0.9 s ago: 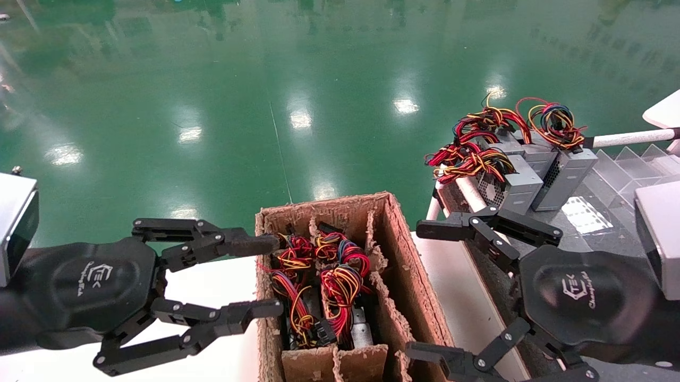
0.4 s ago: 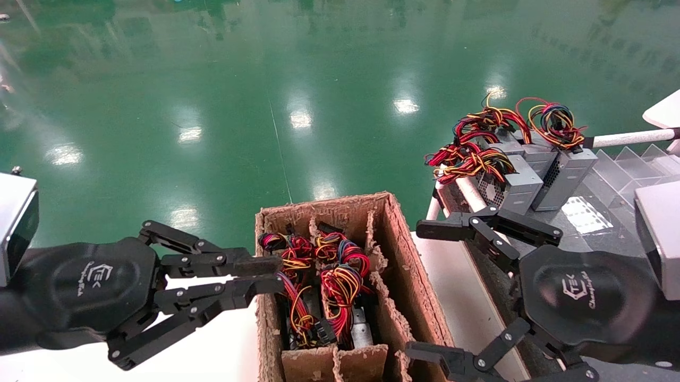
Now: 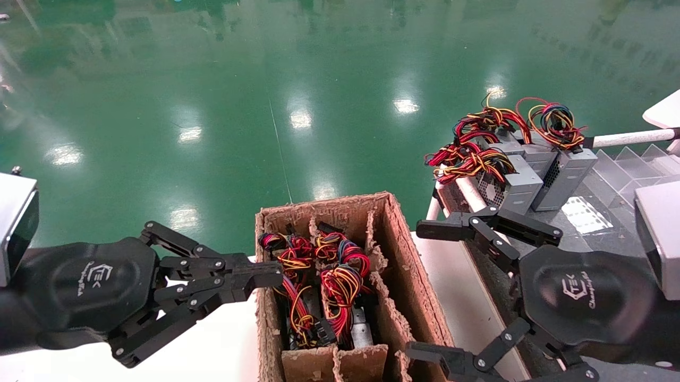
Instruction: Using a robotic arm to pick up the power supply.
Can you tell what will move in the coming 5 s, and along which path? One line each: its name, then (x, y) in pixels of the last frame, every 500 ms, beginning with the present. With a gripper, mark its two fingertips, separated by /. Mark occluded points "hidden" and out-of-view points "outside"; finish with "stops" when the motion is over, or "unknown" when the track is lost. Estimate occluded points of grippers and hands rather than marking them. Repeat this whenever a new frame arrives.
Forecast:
gray power supply with colored cables: (346, 320) (346, 320) (346, 320) (346, 320) (346, 320) (346, 320) (341, 323) (350, 313) (398, 232) (481, 127) (608, 139)
robot's left gripper: (283, 279)/(283, 271) (283, 280)/(282, 270) (280, 298)/(280, 254) (269, 325)/(270, 234) (259, 341)/(262, 225) stops
robot's right gripper: (410, 347)/(416, 251) (411, 342)/(417, 250) (396, 323)/(410, 263) (358, 326)/(377, 282) (344, 318)/(361, 283) (345, 309)/(355, 290) (339, 298)/(342, 292) (345, 266)/(346, 263) (404, 156)/(405, 154) (528, 38)/(530, 36) outside

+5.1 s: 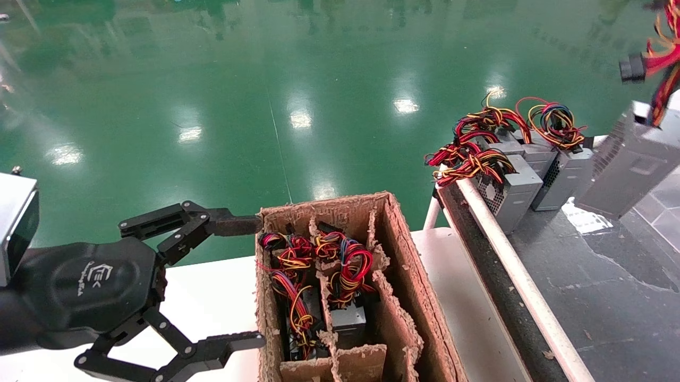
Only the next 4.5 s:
gray power supply with colored cables: (633, 141) (608, 190) (566, 179) (558, 171) (545, 175) (542, 174) (539, 177) stops
robot's right gripper: outside (673, 90)/(676, 89) (614, 97)/(617, 96) (585, 95)/(587, 94) (563, 98)/(565, 97) (556, 99)/(559, 98) (561, 98)/(569, 95) (551, 92)/(573, 80) (513, 113)/(542, 87) (473, 159)/(498, 119)

